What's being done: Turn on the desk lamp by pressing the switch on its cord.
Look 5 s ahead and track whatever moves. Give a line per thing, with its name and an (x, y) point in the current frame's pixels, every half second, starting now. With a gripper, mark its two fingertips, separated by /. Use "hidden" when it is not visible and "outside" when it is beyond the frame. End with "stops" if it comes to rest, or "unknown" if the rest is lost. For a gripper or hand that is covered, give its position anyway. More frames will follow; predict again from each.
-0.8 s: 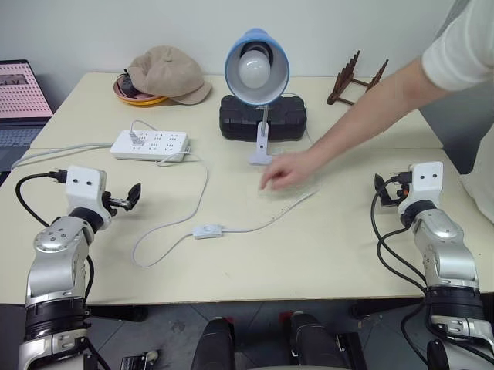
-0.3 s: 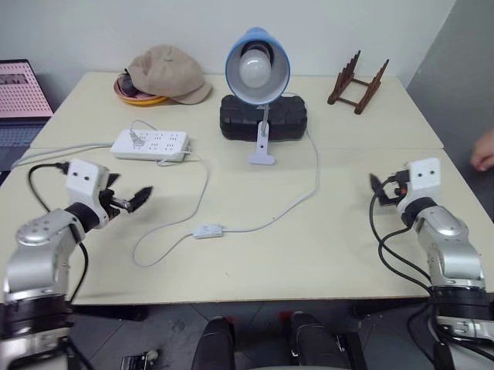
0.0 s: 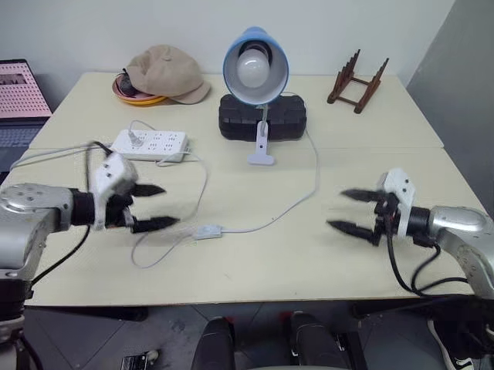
white inline cord switch: (208, 231) (208, 231) (208, 231) (264, 195) (287, 182) (290, 183) (290, 185) (288, 186) (270, 200) (260, 212) (262, 214)
left gripper: (180, 220)/(166, 191) (204, 253)/(205, 221) (208, 238)/(207, 224) (264, 205)/(258, 192) (287, 194)/(279, 182) (290, 198)/(281, 185) (290, 199)/(281, 186) (289, 199)/(281, 186) (269, 209)/(264, 196) (252, 225)/(251, 204) (242, 222)/(240, 194)
right gripper: (326, 221)/(340, 193) (310, 264)/(316, 230) (311, 260)/(320, 227) (295, 218)/(300, 209) (282, 192)/(287, 193) (278, 183)/(283, 187) (279, 186)/(284, 190) (282, 188)/(286, 191) (302, 209)/(314, 194) (313, 228)/(327, 198) (314, 229)/(327, 199)

